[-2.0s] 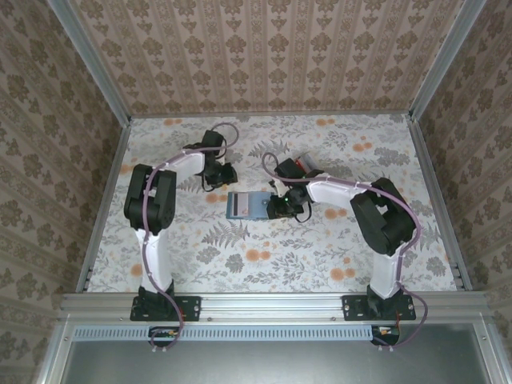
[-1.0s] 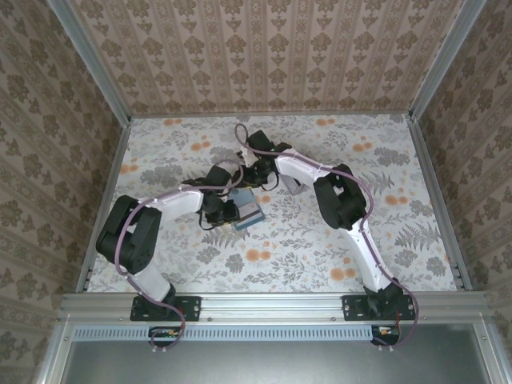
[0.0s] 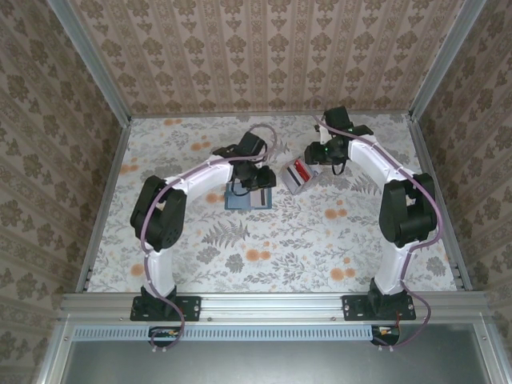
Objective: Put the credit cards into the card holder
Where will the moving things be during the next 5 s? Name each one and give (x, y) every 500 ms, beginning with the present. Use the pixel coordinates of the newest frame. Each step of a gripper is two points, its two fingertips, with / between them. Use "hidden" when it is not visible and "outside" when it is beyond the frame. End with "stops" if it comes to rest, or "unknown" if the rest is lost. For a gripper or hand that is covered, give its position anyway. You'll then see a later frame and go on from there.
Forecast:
white credit card: (306, 168) (306, 168) (306, 168) (307, 167) (309, 166) (310, 165) (312, 165) (313, 164) (313, 164) (311, 166) (267, 188)
robot's left gripper: (265, 187)/(272, 186) (276, 176)/(283, 175) (283, 177)/(290, 175) (284, 177)/(292, 176) (284, 177)/(292, 176) (284, 177)/(292, 175) (284, 177)/(292, 175) (284, 177)/(292, 175) (284, 177)/(292, 175) (275, 173)/(284, 172) (225, 190)/(234, 188)
robot's right gripper: (308, 160)/(321, 160) (309, 165)/(323, 164) (311, 164)/(324, 163) (311, 165)/(325, 164) (312, 165)/(325, 164) (316, 164)/(329, 163) (318, 161)/(329, 161) (319, 160)/(324, 160) (322, 156)/(322, 156) (314, 154)/(314, 154) (270, 178)/(271, 178)

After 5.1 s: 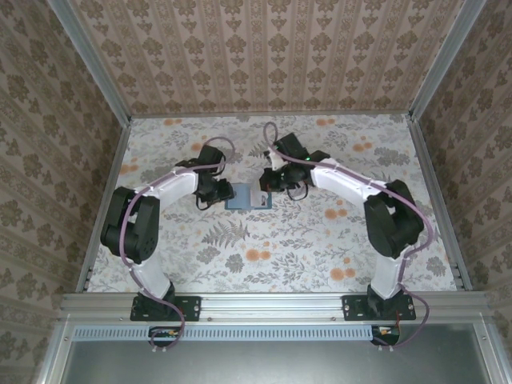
white credit card: (258, 193) (257, 194) (252, 194) (246, 196) (248, 195) (255, 193) stops
robot's right gripper: (262, 187)/(262, 187) (259, 191)/(259, 191) (253, 191)/(253, 191) (246, 192)/(247, 192) (243, 191)/(244, 191) (261, 185)/(261, 185) (257, 192)/(257, 192) stops

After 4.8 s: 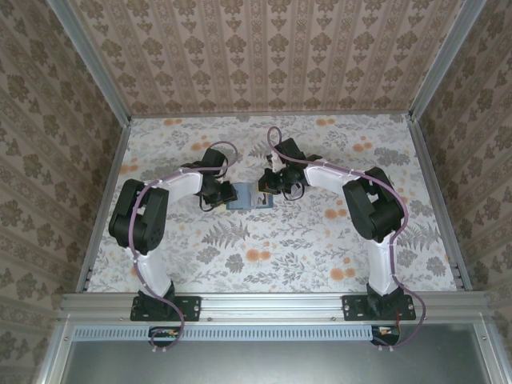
white credit card: (257, 194) (255, 194) (252, 194) (252, 193) (258, 192) (256, 193) (254, 193) (250, 193) (245, 194) (241, 195) (239, 198)
robot's right gripper: (259, 190)/(260, 190) (258, 192)/(258, 192) (254, 189)/(254, 189) (255, 190)/(256, 190) (259, 190)/(260, 190) (258, 192)/(259, 192) (255, 191)/(256, 191) (252, 190)/(252, 190) (246, 194)/(246, 194) (244, 194)/(245, 194) (243, 197)/(249, 198)

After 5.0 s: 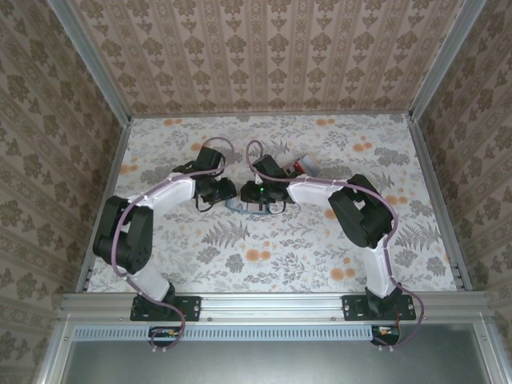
robot's right gripper: (243, 197)/(249, 198) (248, 188)/(259, 188) (259, 195)/(270, 194) (262, 202)/(272, 202) (262, 205)/(273, 204) stops

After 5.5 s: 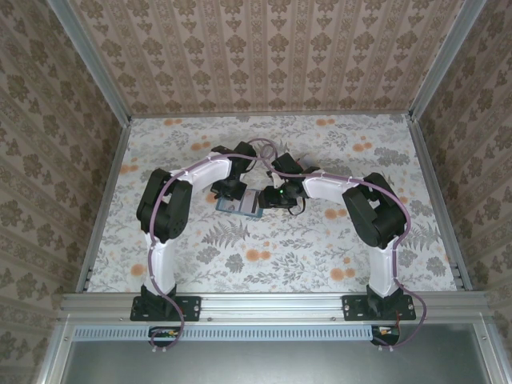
robot's left gripper: (227, 198)/(227, 198) (217, 190)/(234, 196) (217, 208)/(232, 199) (220, 209)/(231, 197) (222, 203)/(229, 194) (224, 199)/(224, 198) (223, 187)/(224, 186) (244, 190)/(244, 190) (250, 198)/(252, 196) (250, 205)/(259, 198) (249, 184)/(260, 178)
robot's right gripper: (261, 206)/(272, 206) (261, 206)/(272, 206) (260, 206)/(272, 206) (261, 206)/(272, 206) (261, 205)/(272, 206) (261, 205)/(272, 206) (258, 204)/(268, 206) (253, 201)/(260, 204) (250, 199)/(256, 202) (257, 203)/(263, 206) (261, 199)/(268, 202)

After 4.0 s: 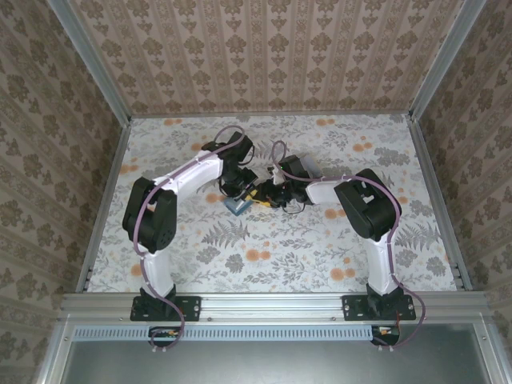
blue card holder: (241, 198) (241, 198) (241, 198) (241, 198) (241, 198) (241, 198) (245, 201) (249, 203) (244, 196) (235, 188) (234, 196)
robot's left gripper: (250, 198)/(252, 196) (250, 205)/(259, 198) (248, 184)/(260, 177) (214, 190)/(222, 185) (224, 198)/(232, 194) (227, 201)/(234, 197) (227, 199)/(237, 193) (240, 200)/(249, 195) (248, 196)/(250, 195) (225, 174)/(227, 174) (232, 188)/(238, 192)
robot's right gripper: (250, 199)/(256, 202) (257, 203)/(263, 206) (261, 199)/(268, 202) (249, 189)/(256, 190) (242, 194)/(250, 192) (244, 198)/(247, 197) (257, 210)/(260, 210) (261, 211)/(264, 211) (261, 209)/(265, 210) (267, 197)/(277, 198) (290, 182)/(300, 186)

